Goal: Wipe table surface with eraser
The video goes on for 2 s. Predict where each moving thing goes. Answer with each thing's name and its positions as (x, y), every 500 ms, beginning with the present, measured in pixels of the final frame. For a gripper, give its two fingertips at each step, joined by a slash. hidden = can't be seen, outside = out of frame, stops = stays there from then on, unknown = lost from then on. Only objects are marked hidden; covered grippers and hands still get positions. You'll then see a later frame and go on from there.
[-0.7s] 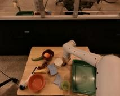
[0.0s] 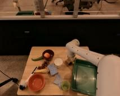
small dark eraser: (70, 64) (70, 61) (68, 61) (66, 63) (66, 65)
robot's right gripper: (69, 60)/(69, 60) (70, 58)/(69, 57) (68, 57)/(68, 57) (65, 59)/(64, 59) (66, 62)/(65, 61)

